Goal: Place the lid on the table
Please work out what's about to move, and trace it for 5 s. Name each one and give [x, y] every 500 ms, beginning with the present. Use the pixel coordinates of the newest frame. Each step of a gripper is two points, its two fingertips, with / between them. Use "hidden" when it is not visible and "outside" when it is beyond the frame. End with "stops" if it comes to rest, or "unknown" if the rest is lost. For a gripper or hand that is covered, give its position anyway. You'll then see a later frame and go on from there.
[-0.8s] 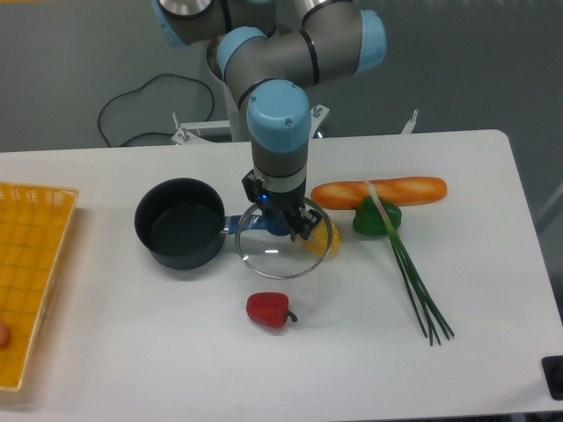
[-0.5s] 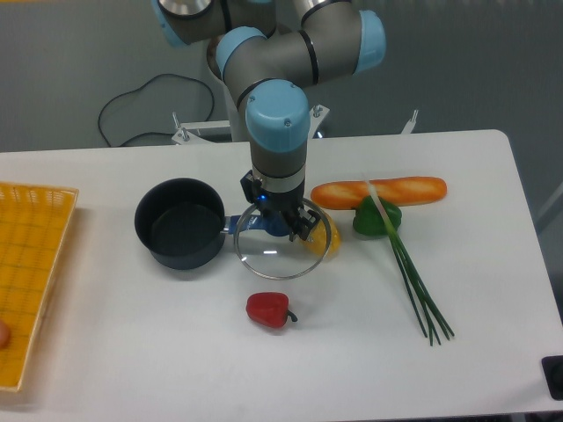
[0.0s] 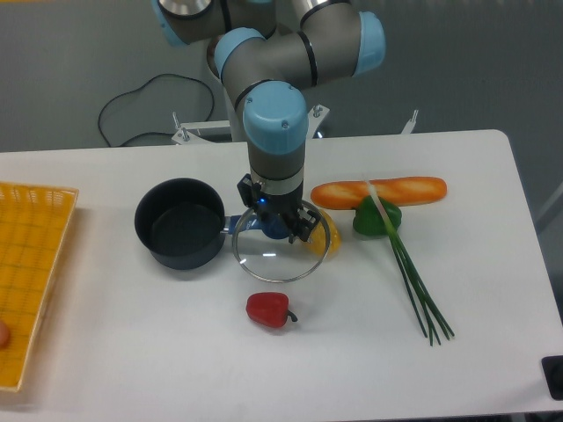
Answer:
glass lid with blue knob: [281, 241] [275, 244] [259, 266] [252, 277] [269, 289] [303, 291] [326, 294] [345, 298] [348, 299] [346, 300] [343, 301]
gripper: [292, 238]/[266, 222] [286, 240]/[259, 225] [273, 257]/[241, 249] [263, 268]/[231, 263] [283, 284]/[251, 277] [316, 285]/[287, 272] [336, 292]/[310, 275] [359, 295]/[334, 277] [363, 297]/[337, 280] [360, 298]/[335, 281] [357, 300]/[331, 282]

